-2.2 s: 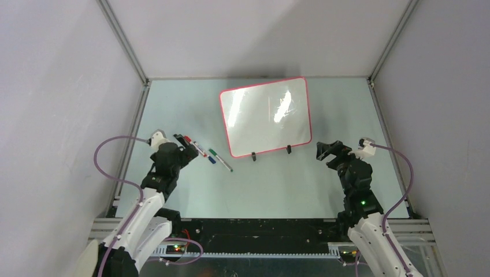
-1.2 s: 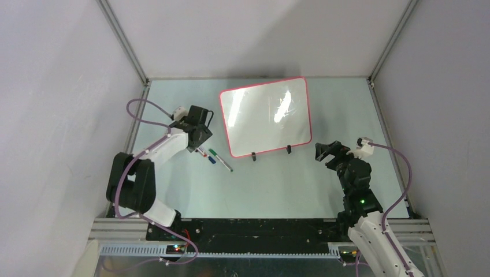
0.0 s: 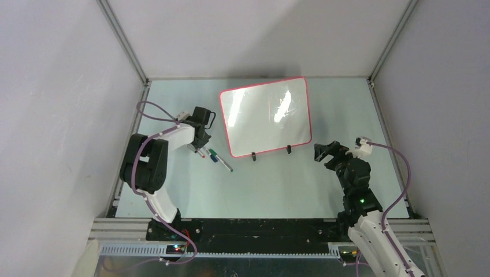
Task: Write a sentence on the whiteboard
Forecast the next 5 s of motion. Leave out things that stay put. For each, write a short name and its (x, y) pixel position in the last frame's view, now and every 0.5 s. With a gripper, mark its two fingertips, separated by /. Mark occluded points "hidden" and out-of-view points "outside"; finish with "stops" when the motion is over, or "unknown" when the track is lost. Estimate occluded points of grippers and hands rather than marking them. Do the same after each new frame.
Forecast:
blue marker with white barrel: (206, 150) (203, 145) (227, 149) (250, 158) (250, 158) (251, 158) (255, 157) (264, 155) (269, 153) stops
blue marker cap: (214, 158) (210, 154) (226, 163) (242, 167) (240, 166) (239, 165) (243, 164) (251, 161) (256, 159) stops
robot's left gripper: (202, 145)/(202, 145) (192, 134)/(192, 134) (229, 139)/(229, 139) (256, 149)/(256, 149) (260, 150)/(260, 150) (261, 152)/(261, 152) (257, 144)/(262, 153) (251, 149)/(258, 161) (257, 152)/(261, 159) (261, 159)/(261, 159) (260, 161)/(260, 161)
robot's right gripper: (316, 145)/(333, 151) (297, 148)/(312, 148) (269, 137)/(281, 131) (265, 142)/(273, 139) (263, 148)/(268, 147) (262, 149)/(264, 148) (265, 147)/(266, 147) (283, 142)/(284, 141) (281, 147)/(282, 146) (268, 152)/(281, 148) (258, 156)/(269, 154)

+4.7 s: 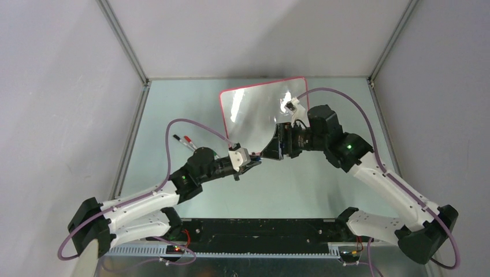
blue marker with white barrel: (269, 154) (267, 154) (266, 155) (267, 155) (268, 155) (268, 157) (269, 160) (271, 161) (275, 159) (284, 152) (302, 144)
robot's left gripper: (261, 160)/(261, 160) (260, 159)/(260, 159) (260, 158)/(260, 158) (259, 160)/(259, 160) (259, 161)/(259, 161) (259, 163)/(259, 163) (260, 166)/(260, 166) (259, 168)/(259, 168) (259, 167)/(259, 167) (247, 170)/(247, 170) (207, 146)/(207, 146)
robot's right gripper: (261, 154)/(272, 151) (257, 155)/(266, 154) (257, 155)/(263, 156) (261, 156)/(265, 156) (263, 157)/(266, 157) (264, 159)/(268, 159) (265, 160)/(268, 160) (264, 162)/(267, 162) (266, 162)/(267, 162) (284, 151)/(284, 152) (300, 143)/(301, 143)

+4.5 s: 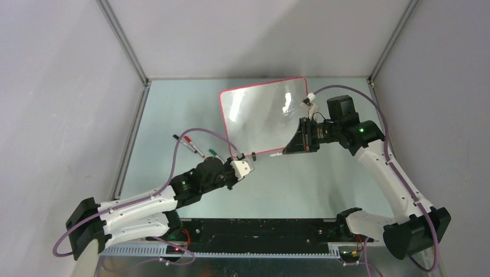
blue marker with white barrel: (285, 152) (303, 144) (312, 145) (321, 145) (314, 145) (310, 146) (311, 147) (320, 150) (319, 149) (314, 138) (307, 99)
robot's left gripper: (246, 170)/(246, 170) (205, 146)/(205, 146) (195, 164)/(195, 164) (195, 172)/(199, 169) (190, 165)/(206, 152) (193, 155)/(210, 145) (196, 144)/(213, 138) (196, 140)/(213, 136) (197, 140)/(213, 136) (203, 142)/(217, 138) (205, 138)/(220, 136)
robot's right gripper: (284, 151)/(285, 151) (302, 142)/(303, 142) (319, 139)/(320, 139) (319, 142)/(320, 143) (314, 144)/(315, 144) (311, 146)/(312, 146) (311, 144)/(312, 144) (321, 149)/(322, 150) (318, 147)/(319, 148) (313, 137)/(313, 138) (302, 104)/(303, 104)

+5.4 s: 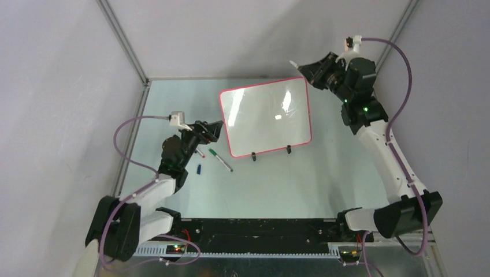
red-framed whiteboard: (267, 117) (267, 117) (267, 117) (268, 118) (266, 120) (265, 120) (265, 120) (264, 124) (266, 129) (269, 132) (269, 132)
blue marker with white barrel: (301, 69) (282, 76) (277, 87) (283, 92) (317, 87) (322, 93) (316, 103) (313, 116) (323, 121) (338, 116) (306, 101)
robot's left gripper: (206, 121)/(221, 121) (210, 106)/(223, 107) (223, 108)/(227, 108) (228, 114)/(228, 114) (226, 124)/(226, 124) (225, 124)/(225, 124) (225, 126)/(226, 126) (226, 127)/(227, 128) (231, 131)/(232, 131) (225, 135)/(233, 137) (221, 140)/(228, 140)
robot's right gripper: (301, 68)/(301, 68) (272, 74)/(273, 74) (276, 85)/(277, 85) (284, 91)/(285, 91) (308, 86)/(309, 86) (327, 93)/(328, 93) (310, 102)/(311, 103) (307, 121)/(307, 121) (313, 124)/(314, 124) (333, 117)/(333, 118) (322, 75)/(323, 75)

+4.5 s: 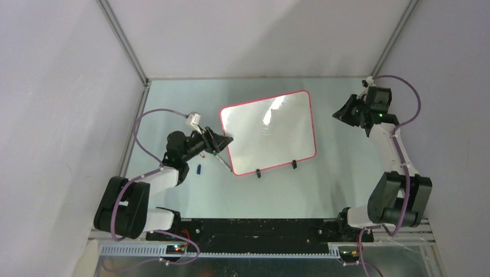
blue marker with white barrel: (339, 116) (303, 100) (269, 95) (250, 105) (248, 107) (249, 108) (249, 106) (244, 112) (239, 118) hidden hidden
robot's right gripper: (335, 115)/(336, 116) (317, 74)/(318, 74) (267, 92)/(268, 92) (248, 102)/(249, 102) (245, 105)/(246, 105) (250, 105)/(251, 105) (248, 104)/(249, 103) (246, 105)/(247, 105) (236, 116)/(237, 115) stops

